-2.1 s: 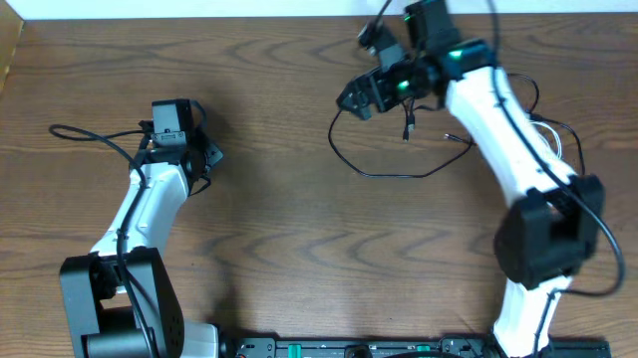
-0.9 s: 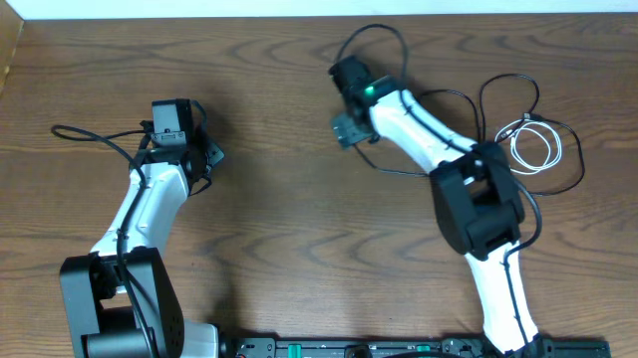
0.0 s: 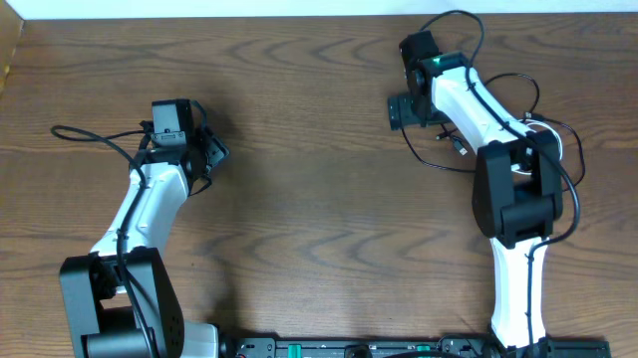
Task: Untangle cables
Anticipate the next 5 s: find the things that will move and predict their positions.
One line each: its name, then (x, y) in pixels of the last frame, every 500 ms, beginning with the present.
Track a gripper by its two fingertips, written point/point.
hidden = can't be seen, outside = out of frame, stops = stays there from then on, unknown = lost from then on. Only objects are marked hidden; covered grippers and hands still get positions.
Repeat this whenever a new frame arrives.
robot's right gripper: (399, 119)/(443, 113) (401, 106)/(447, 101) (395, 95)/(442, 89) (396, 39)/(452, 14) (448, 109)/(510, 83) (503, 148)/(573, 132) (476, 182)/(531, 175) (465, 200)/(518, 194) (457, 236)/(506, 233) (455, 249)/(504, 247) (455, 257)/(504, 255)

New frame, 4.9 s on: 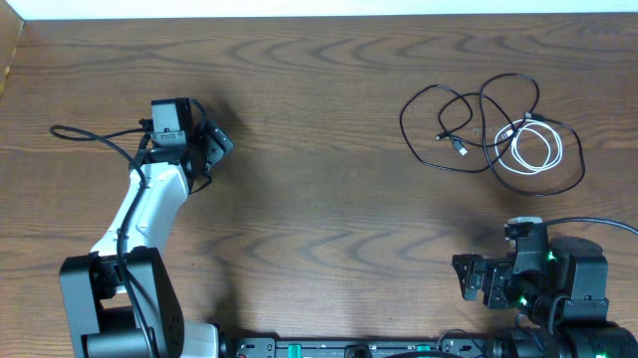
robot's right gripper: (455, 257)/(504, 255) (456, 256)/(505, 255) (460, 209)/(512, 198) (462, 195)/(516, 180) (467, 200)/(521, 187) (464, 204)/(515, 195) stops

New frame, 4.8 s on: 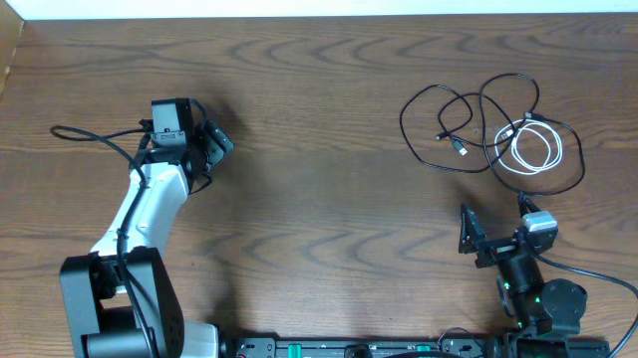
robot's left gripper: (184, 168)/(219, 140) (185, 169)/(220, 143) (188, 179)/(225, 157) (197, 183)/(236, 169) (199, 188)/(240, 180) (199, 192)/(241, 185) (200, 206)/(242, 199) (196, 230)/(239, 220) (193, 240)/(236, 229) (173, 211)/(221, 201) (169, 208)/(218, 198)

